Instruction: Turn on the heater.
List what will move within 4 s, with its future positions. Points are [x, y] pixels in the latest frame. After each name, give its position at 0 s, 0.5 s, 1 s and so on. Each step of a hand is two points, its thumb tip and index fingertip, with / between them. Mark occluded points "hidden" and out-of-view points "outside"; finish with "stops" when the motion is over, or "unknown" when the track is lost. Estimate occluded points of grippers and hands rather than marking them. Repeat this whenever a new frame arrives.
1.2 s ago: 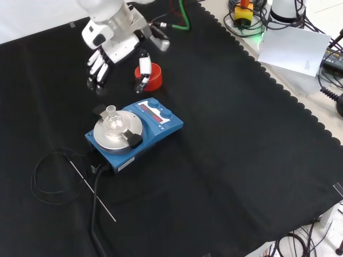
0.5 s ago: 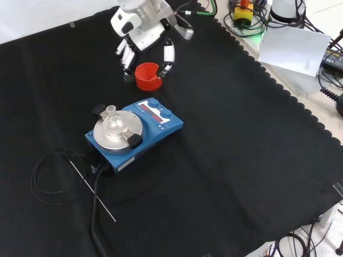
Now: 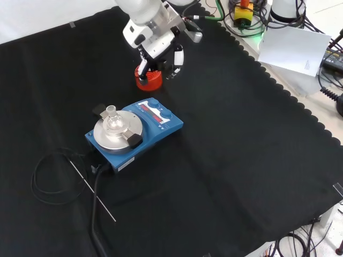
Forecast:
robot hand: [168, 78]/[144, 82] [176, 84]/[153, 93] [182, 87]/[159, 98] [187, 88]/[162, 102] [188, 91]/[164, 107] [188, 93]/[165, 110] [188, 95]/[165, 111] stops

